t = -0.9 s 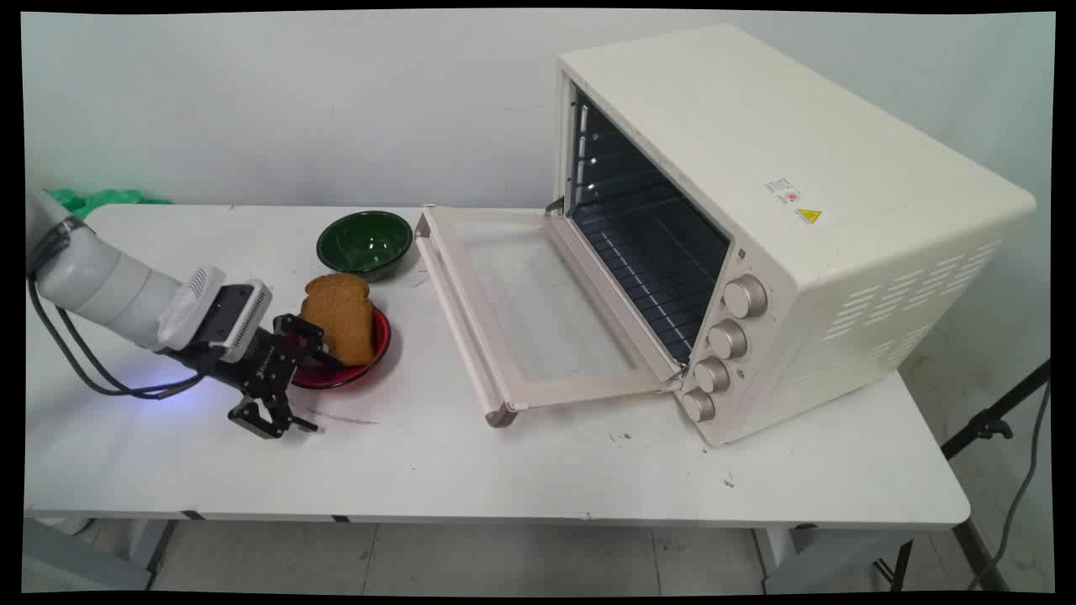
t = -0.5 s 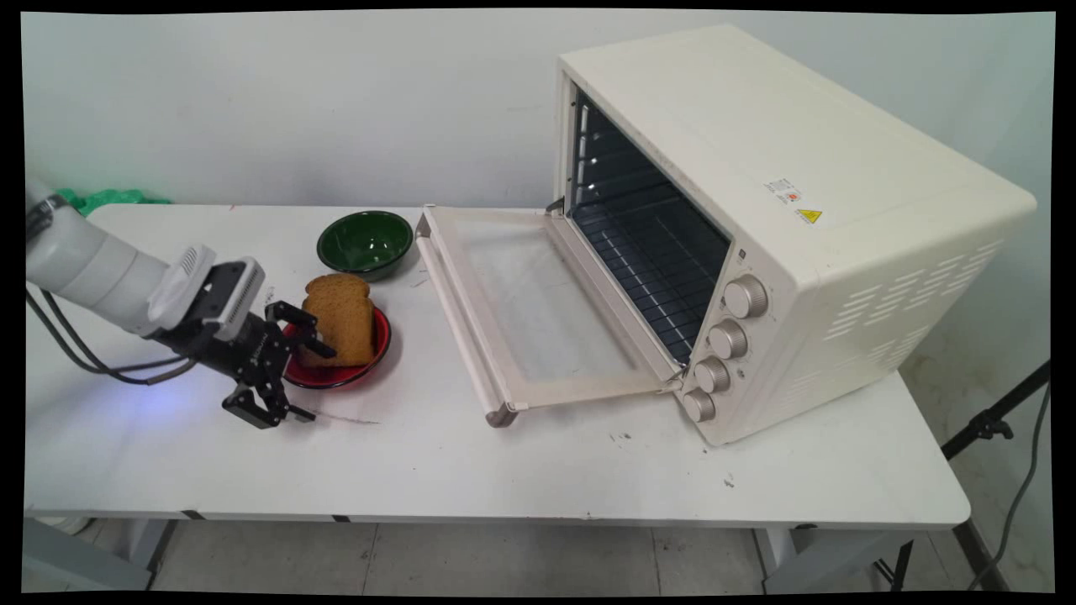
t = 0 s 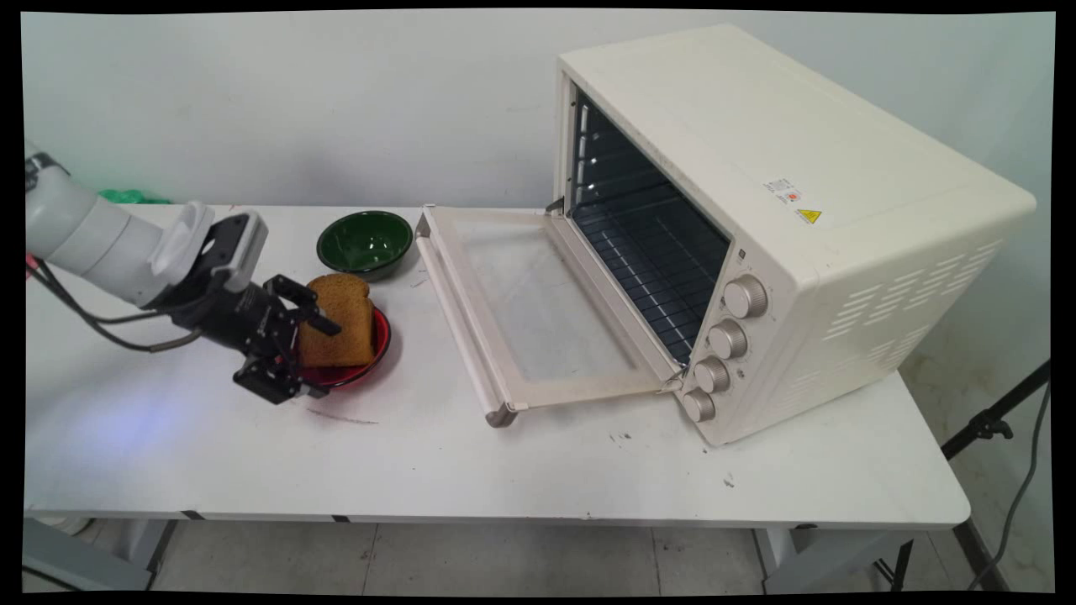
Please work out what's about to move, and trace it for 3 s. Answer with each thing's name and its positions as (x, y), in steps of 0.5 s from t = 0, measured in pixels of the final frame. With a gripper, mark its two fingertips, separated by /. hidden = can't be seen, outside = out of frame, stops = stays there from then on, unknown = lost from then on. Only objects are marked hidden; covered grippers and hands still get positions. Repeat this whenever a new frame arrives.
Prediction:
black robot gripper: (340, 329)/(326, 393) (370, 308)/(373, 365) (417, 316)/(422, 336) (438, 323)/(440, 333) (454, 314)/(456, 322) (469, 302)/(470, 309) (477, 294)/(479, 301)

